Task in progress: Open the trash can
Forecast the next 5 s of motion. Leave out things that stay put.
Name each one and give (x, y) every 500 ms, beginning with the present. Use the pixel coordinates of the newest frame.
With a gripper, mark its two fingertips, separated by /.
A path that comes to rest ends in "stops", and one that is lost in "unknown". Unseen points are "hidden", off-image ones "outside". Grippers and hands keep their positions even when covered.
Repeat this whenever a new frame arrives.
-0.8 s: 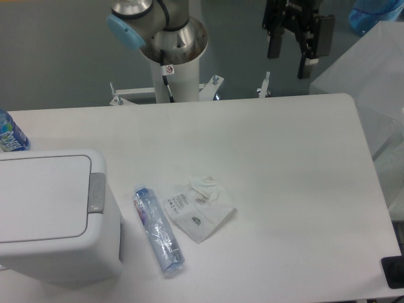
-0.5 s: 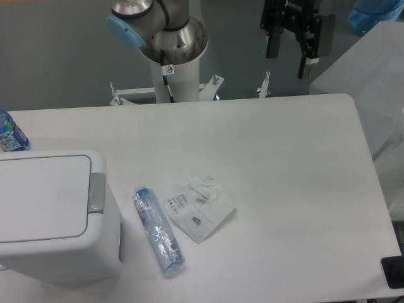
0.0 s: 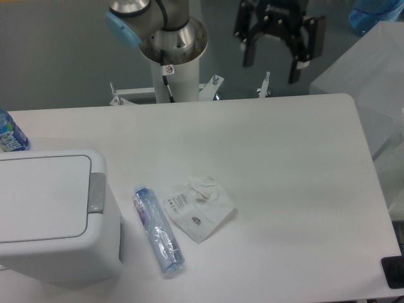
gripper: (292, 79)/(250, 63) (247, 113)/(195, 103) (188, 153)/(136, 143) (156, 186)/(105, 175) (153, 196)/(104, 185) (152, 200)/(104, 189) (150, 200)/(101, 189) (148, 202)/(100, 191) (148, 202)/(100, 191) (149, 203)/(101, 192) (151, 204)/(103, 193)

